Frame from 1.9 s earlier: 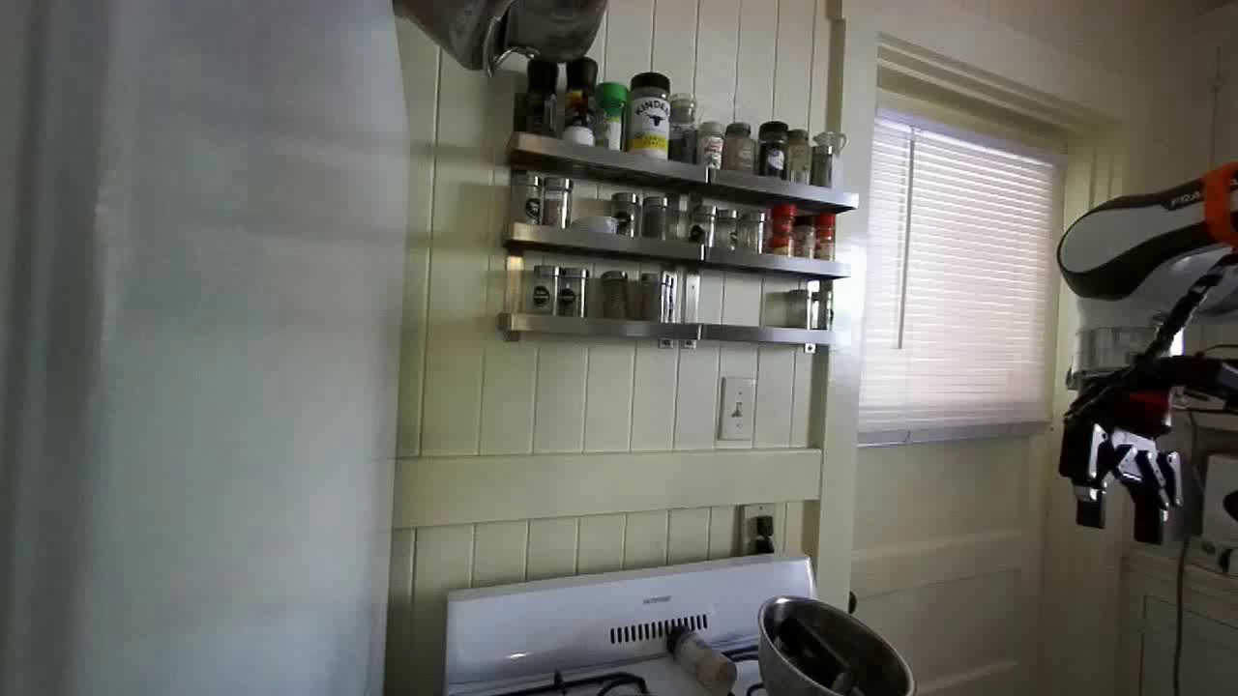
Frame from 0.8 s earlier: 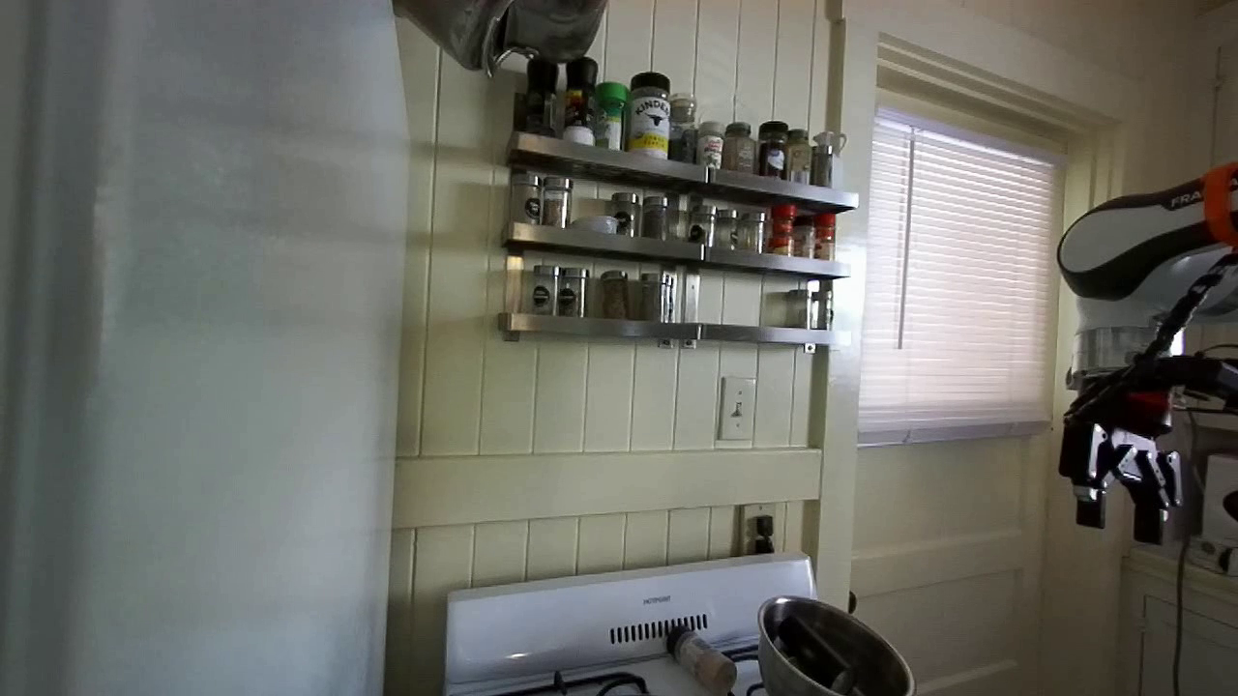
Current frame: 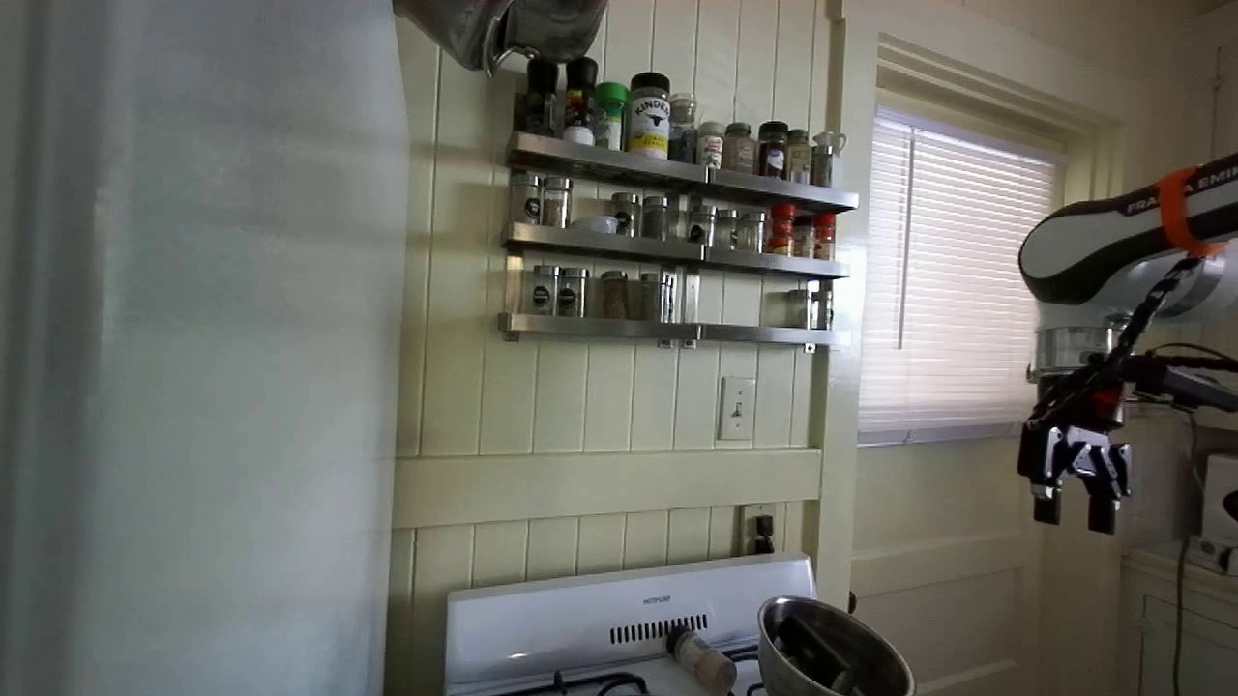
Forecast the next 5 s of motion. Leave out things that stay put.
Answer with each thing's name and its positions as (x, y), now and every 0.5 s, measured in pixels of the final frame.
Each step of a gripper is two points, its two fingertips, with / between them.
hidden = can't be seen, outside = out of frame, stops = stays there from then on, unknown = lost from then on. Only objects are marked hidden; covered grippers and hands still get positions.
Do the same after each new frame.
gripper: (1101, 533)/(1051, 525) (1024, 543)/(982, 547) (975, 548)/(936, 560) (943, 551)/(906, 566) (929, 565)/(892, 580) (906, 589)/(870, 606) (902, 588)/(867, 605) (879, 599)/(840, 609) (880, 617)/(839, 626) (879, 629)/(839, 639) (875, 636)/(836, 647)

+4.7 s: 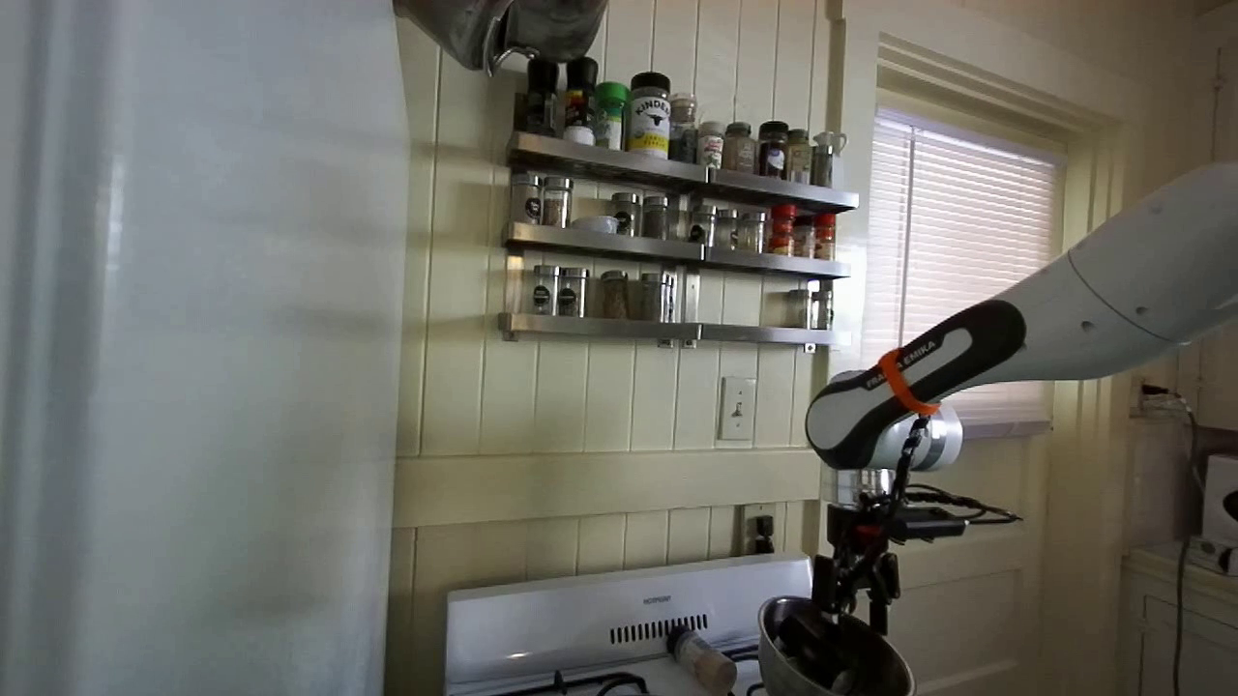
stainless steel bowl: (834, 663) (828, 662) (823, 660) (819, 658) (823, 652) (833, 633) (834, 608) (808, 579) (780, 568) (755, 577) (731, 586)
gripper: (878, 633)/(838, 644) (875, 639)/(838, 649) (865, 651)/(849, 655) (860, 653)/(857, 654) (865, 644)/(862, 645) (868, 625)/(866, 625) (873, 608)/(870, 608) (832, 563)/(829, 563) (823, 564)/(821, 564) (808, 591)/(806, 591) (764, 579)/(762, 580)

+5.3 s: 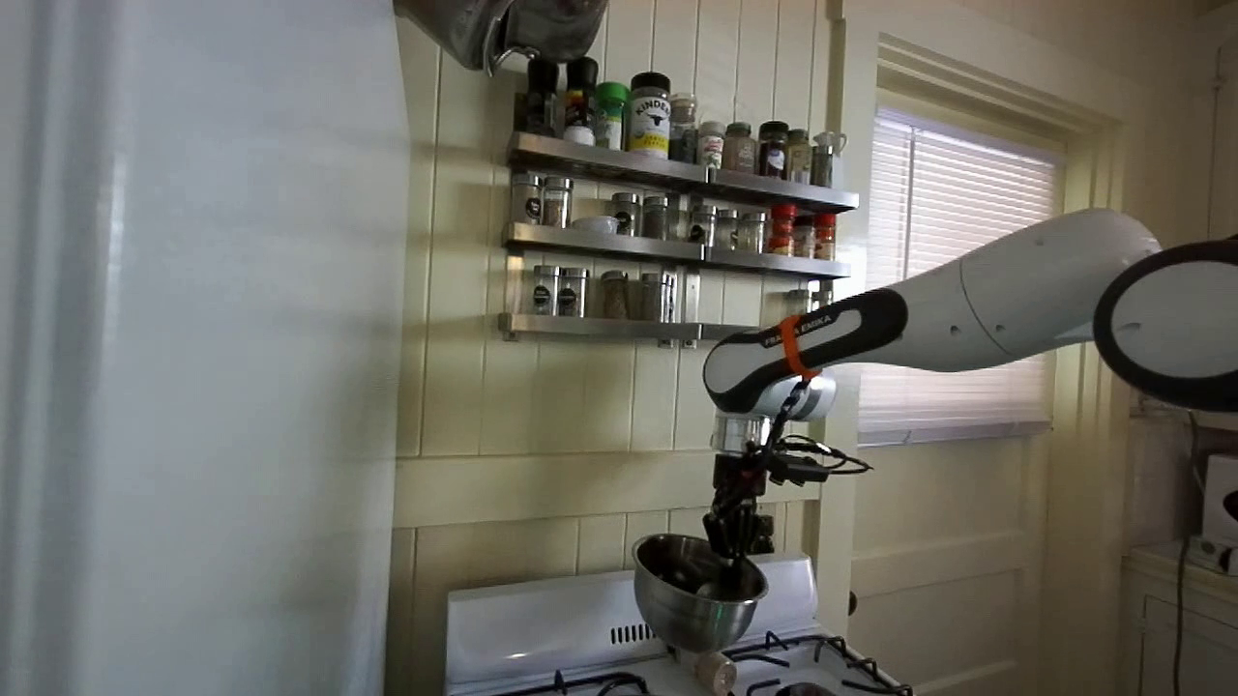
stainless steel bowl: (698, 592) (650, 590) (644, 595) (590, 625) (584, 617) (601, 586) (617, 586) (625, 591) (627, 600) (620, 618) (609, 630)
gripper: (733, 584)/(731, 585) (690, 583)/(687, 584) (685, 589)/(682, 590) (633, 620)/(630, 621) (630, 623)/(627, 623) (651, 584)/(648, 584) (672, 590)/(669, 590) (665, 597)/(662, 597) (675, 615)/(672, 615) (675, 631)/(671, 630) (668, 639)/(664, 639)

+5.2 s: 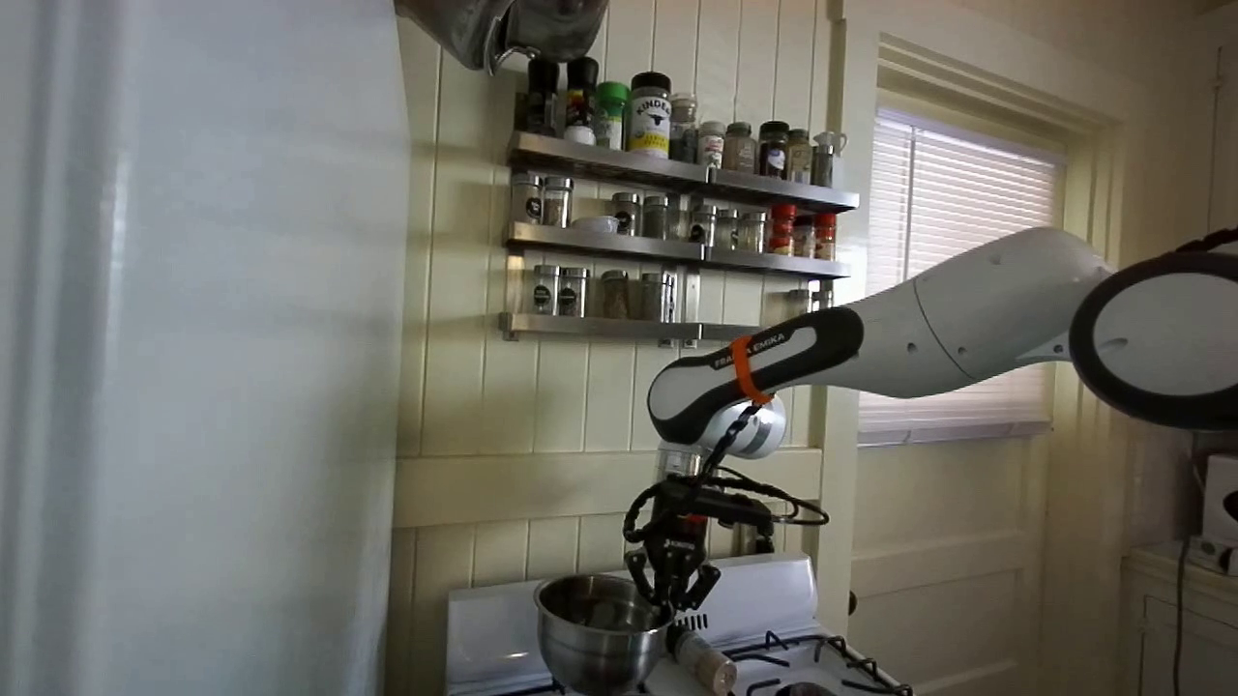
gripper: (666, 639)/(661, 638) (665, 646)/(661, 646) (665, 632)/(637, 629) (674, 595)/(617, 586) (701, 576)/(647, 572) (747, 576)/(707, 580) (754, 581)/(716, 586) (758, 612)/(716, 616) (751, 617)/(707, 620) (742, 615)/(697, 618) (729, 638)/(681, 640)

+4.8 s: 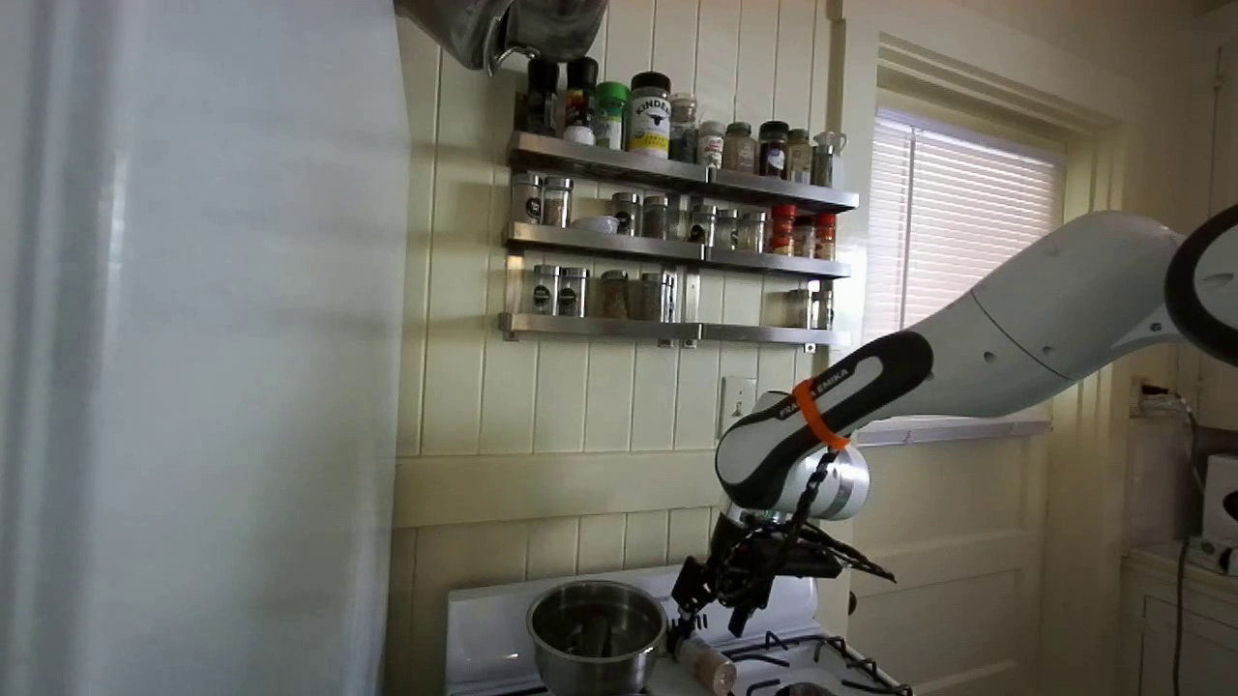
gripper: (732, 632)/(685, 635) (738, 645)/(689, 648) (742, 655)/(694, 661) (740, 660)/(691, 665) (736, 658)/(687, 662) (736, 659)/(687, 662) (728, 655)/(679, 657) (736, 654)/(686, 657) (740, 657)/(689, 658) (744, 665)/(691, 660) (751, 671)/(698, 667)

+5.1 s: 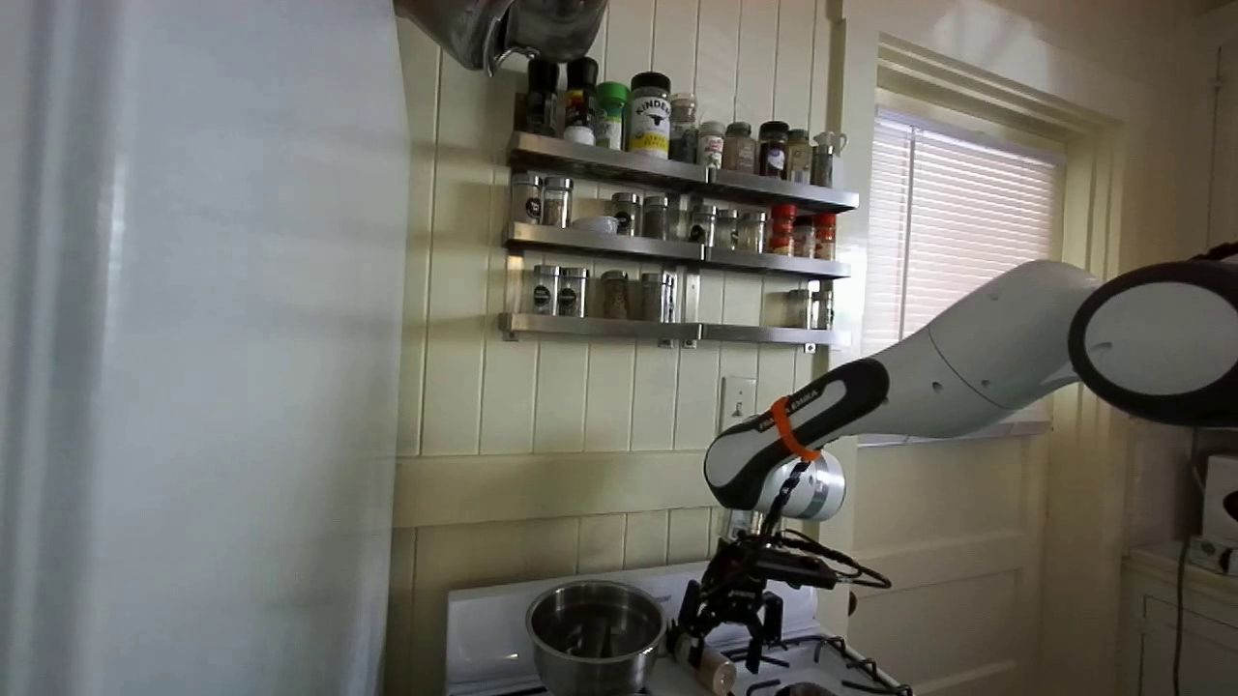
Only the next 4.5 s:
spice jar with black lid: (702, 661) (702, 661) (702, 661) (702, 661) (699, 638) (704, 590) (719, 529) (771, 456) (788, 405) (790, 391)
gripper: (750, 670)/(697, 667) (747, 670)/(695, 666) (739, 673)/(696, 670) (729, 676)/(700, 674) (722, 661)/(694, 659) (736, 609)/(709, 610) (733, 549)/(707, 550) (792, 483)/(763, 481) (805, 428)/(774, 430) (811, 418)/(779, 421)

